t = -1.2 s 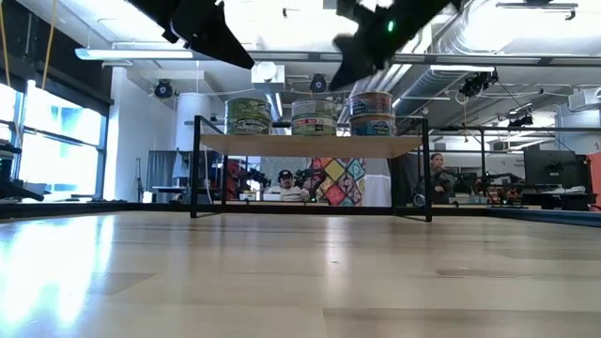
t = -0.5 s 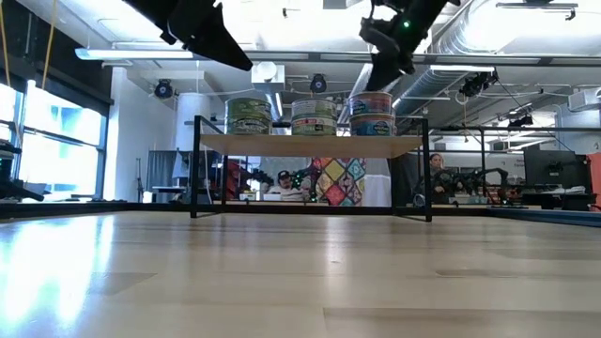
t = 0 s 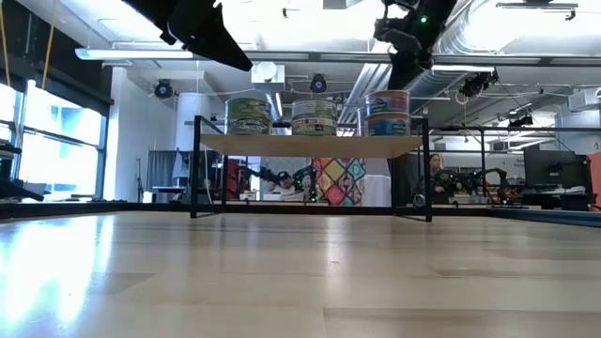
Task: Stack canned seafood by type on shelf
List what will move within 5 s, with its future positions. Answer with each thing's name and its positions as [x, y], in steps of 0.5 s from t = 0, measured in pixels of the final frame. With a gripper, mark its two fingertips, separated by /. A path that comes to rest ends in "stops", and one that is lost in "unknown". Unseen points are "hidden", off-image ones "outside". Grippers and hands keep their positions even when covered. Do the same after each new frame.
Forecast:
robot's left gripper: [246, 66]/[250, 67] [242, 70]/[246, 72] [281, 60]/[279, 51] [215, 32]/[210, 22] [165, 78]/[162, 72] [161, 86]/[157, 80] [161, 91]/[157, 86] [147, 89]/[141, 84] [149, 86]/[142, 81] [152, 102]/[146, 97] [152, 101]/[145, 97]
robot's right gripper: [388, 98]/[388, 98] [383, 62]/[383, 62] [460, 51]/[460, 51] [486, 44]/[486, 44] [503, 64]/[503, 64] [519, 53]/[519, 53] [516, 44]/[516, 44] [509, 63]/[509, 63] stops

